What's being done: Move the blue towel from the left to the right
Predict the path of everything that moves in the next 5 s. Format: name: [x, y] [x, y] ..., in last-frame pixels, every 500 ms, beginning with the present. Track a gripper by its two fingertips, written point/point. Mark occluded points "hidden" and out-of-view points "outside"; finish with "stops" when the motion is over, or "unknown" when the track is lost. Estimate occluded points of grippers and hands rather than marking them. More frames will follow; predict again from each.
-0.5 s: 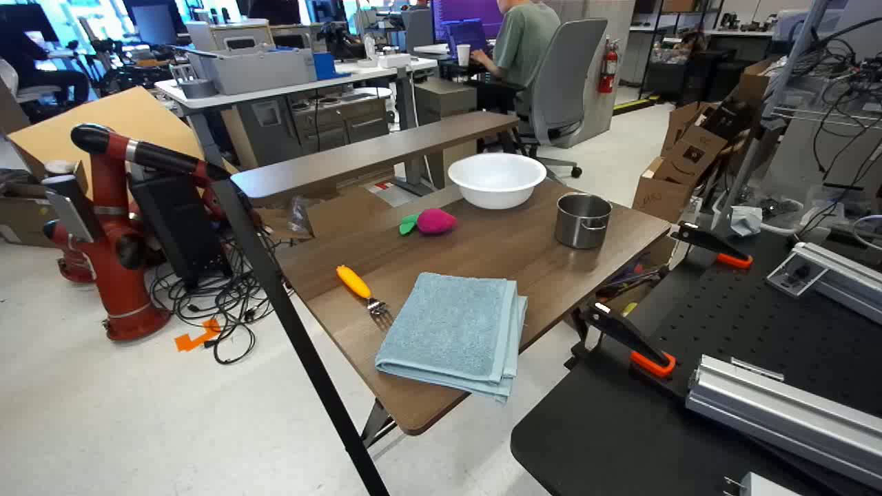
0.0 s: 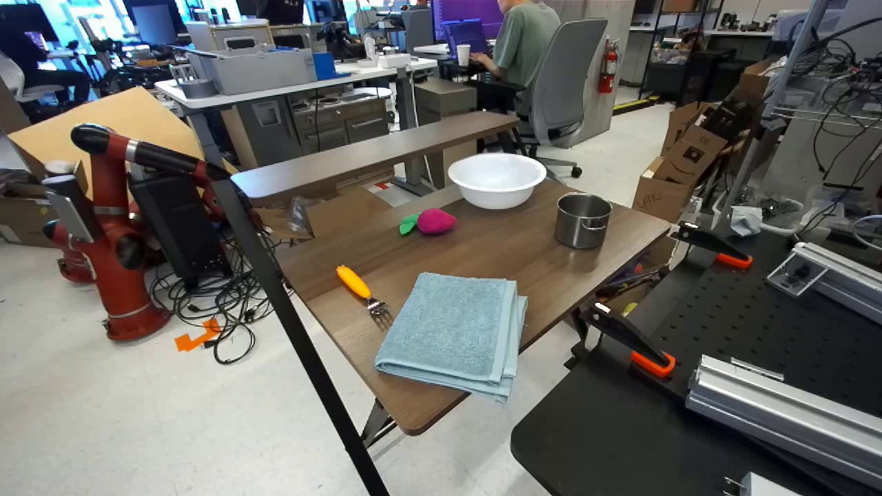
gripper: outside outside outside outside [606, 83]/[585, 110] [555, 175]/[544, 217] [544, 187]/[534, 230] [525, 201]/[514, 244] [482, 262]/[476, 311] [451, 297]/[447, 342] [441, 303]/[435, 345]

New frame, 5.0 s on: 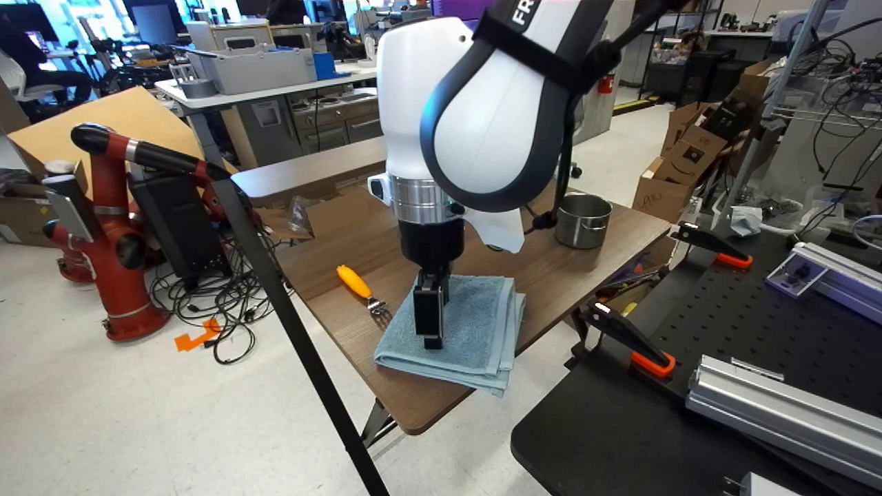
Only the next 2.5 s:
blue towel: [452, 329] [468, 311] [484, 293] [504, 275] [516, 265] [519, 262]
gripper: [441, 303]/[435, 345] [454, 290]/[446, 327] [475, 275]/[467, 306] [498, 257]/[487, 282] [515, 245]/[503, 266] [514, 233]/[501, 253]

